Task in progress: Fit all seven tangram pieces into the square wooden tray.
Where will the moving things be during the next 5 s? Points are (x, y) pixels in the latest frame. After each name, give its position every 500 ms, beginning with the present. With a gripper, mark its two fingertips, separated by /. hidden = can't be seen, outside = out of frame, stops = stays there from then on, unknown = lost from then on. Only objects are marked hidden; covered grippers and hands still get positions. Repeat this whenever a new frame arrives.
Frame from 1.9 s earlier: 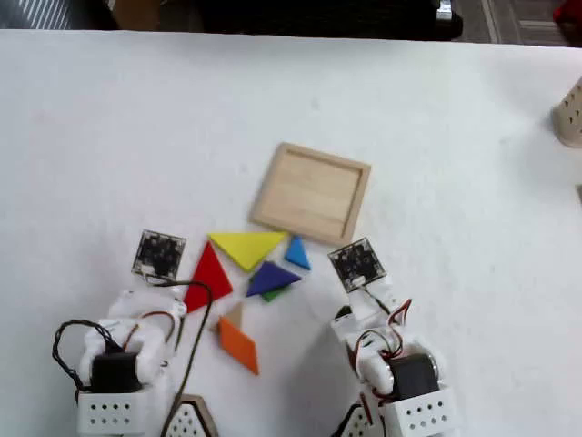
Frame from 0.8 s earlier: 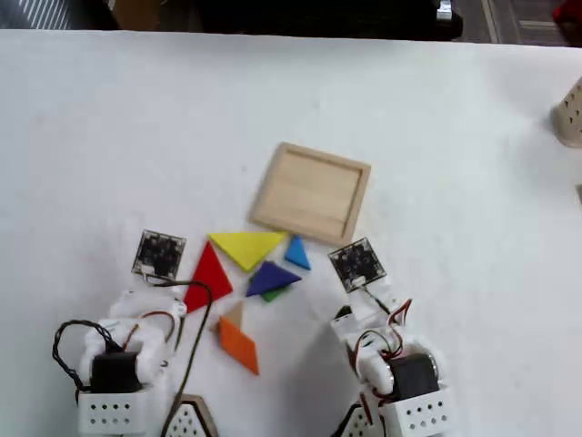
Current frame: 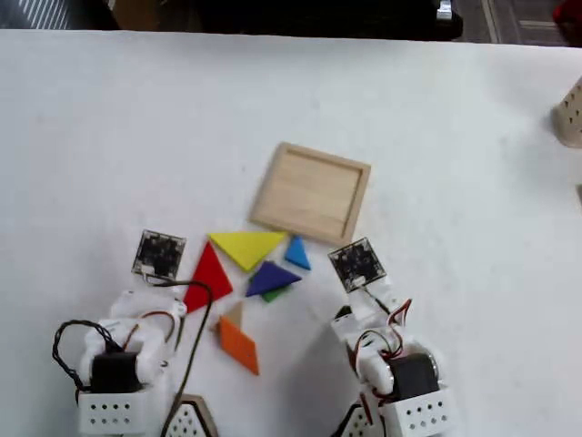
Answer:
square wooden tray: (311, 194) (311, 194) (311, 194) (311, 194) (311, 194) (311, 194) (313, 196) (325, 206) (337, 216) (348, 219) (360, 220)
small blue triangle: (296, 254) (296, 254) (296, 254) (296, 254) (296, 254) (296, 254) (296, 255) (296, 260) (296, 265) stops
left gripper: (162, 296)/(171, 298) (162, 296)/(171, 298) (161, 285)/(170, 287) (168, 249)/(185, 251) (171, 215)/(197, 218) (196, 192)/(226, 196) (242, 190)/(269, 194) (260, 195)/(285, 201) (277, 201)/(301, 209) (292, 211)/(314, 217) (305, 222)/(327, 226)
right gripper: (346, 310)/(356, 305) (346, 310)/(356, 305) (346, 310)/(356, 305) (357, 306)/(367, 303) (367, 300)/(377, 298) (369, 297)/(379, 295) (371, 296)/(381, 294) (370, 299)/(380, 295) stops

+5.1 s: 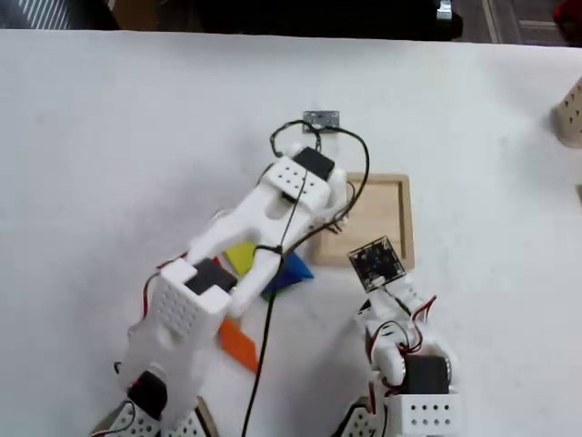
left gripper: (307, 224)/(329, 228) (299, 228)/(334, 234) (231, 214)/(267, 222) (200, 249)/(237, 257) (151, 278)/(188, 276) (125, 290)/(162, 285) (71, 292)/(103, 276) (73, 289)/(106, 272) (72, 290)/(105, 273) (67, 283)/(99, 266) (65, 280)/(97, 263)
right gripper: (369, 301)/(378, 297) (369, 301)/(378, 297) (369, 301)/(378, 297) (369, 301)/(378, 297) (378, 309)/(387, 303) (356, 304)/(367, 293) (296, 288)/(311, 259) (276, 293)/(305, 242) (274, 292)/(286, 231) (272, 293)/(280, 227) (270, 293)/(276, 233)

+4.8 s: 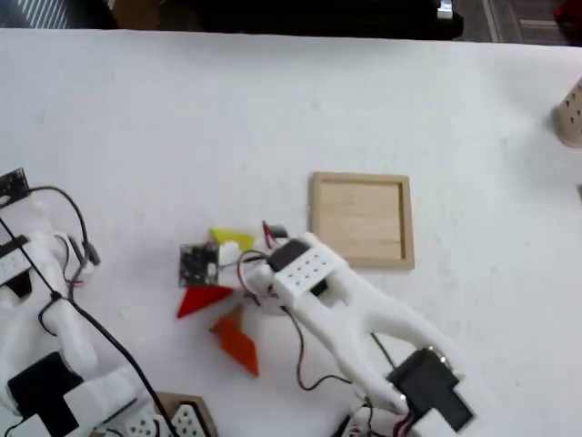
purple triangle: (271, 279) hidden hidden (275, 265) hidden hidden (267, 273) (271, 263) (266, 266) (261, 269) (258, 270)
right gripper: (270, 293)/(276, 229) (271, 293)/(276, 239) (272, 290)/(278, 254) (275, 280)/(282, 253) (271, 285)/(278, 259) (269, 286)/(276, 260) (268, 284)/(275, 258) (272, 275)/(280, 250) (269, 278)/(277, 253) (266, 281)/(275, 256) (258, 284)/(267, 259)

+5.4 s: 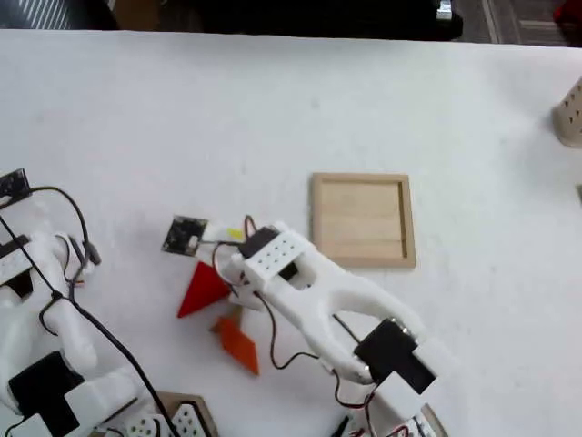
right gripper: (246, 287)/(255, 262) (257, 279)/(266, 255) (267, 272)/(277, 249) (316, 242)/(334, 226) (355, 218)/(380, 208) (354, 217)/(382, 208) (352, 217)/(383, 208) (351, 217)/(385, 208) (365, 216)/(385, 212) (375, 211)/(390, 208) (384, 204)/(397, 202)

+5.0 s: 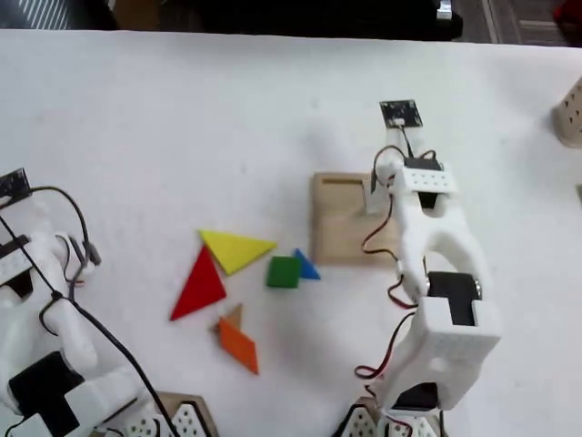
right gripper: (384, 204)/(397, 202) (380, 206)/(393, 204) (349, 217)/(363, 212) (312, 270)/(324, 248) (275, 323)/(285, 284) (246, 365)/(255, 311) (249, 358)/(261, 305) (251, 348)/(267, 315) (254, 342)/(265, 322) (286, 305)/(300, 288) (317, 267)/(335, 254)

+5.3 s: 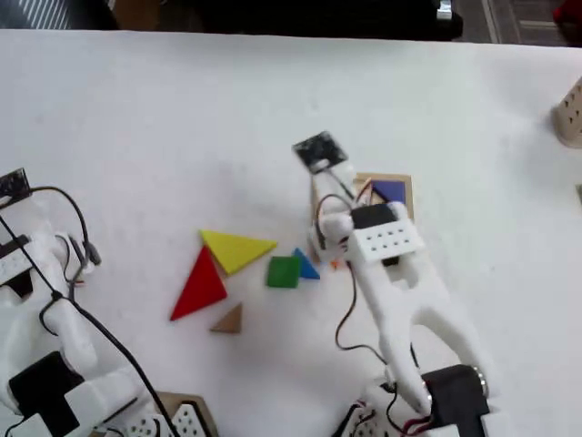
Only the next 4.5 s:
orange parallelogram: (346, 240) (362, 220) (363, 218) (365, 225) (366, 228) (366, 228) (366, 228) (366, 228) (366, 228) hidden
left gripper: (65, 280)/(97, 263) (65, 280)/(97, 263) (65, 280)/(97, 263) (65, 280)/(97, 263) (65, 280)/(97, 263) (105, 227)/(141, 217) (259, 214)/(284, 220) (311, 245)/(328, 256) (331, 284)/(343, 295) (340, 265)/(352, 274)
right gripper: (336, 245)/(356, 234) (354, 222)/(376, 218) (355, 219)/(376, 217) (357, 223)/(383, 219) (383, 224)/(409, 224) (414, 246)/(438, 249) (433, 259)/(457, 264) stops

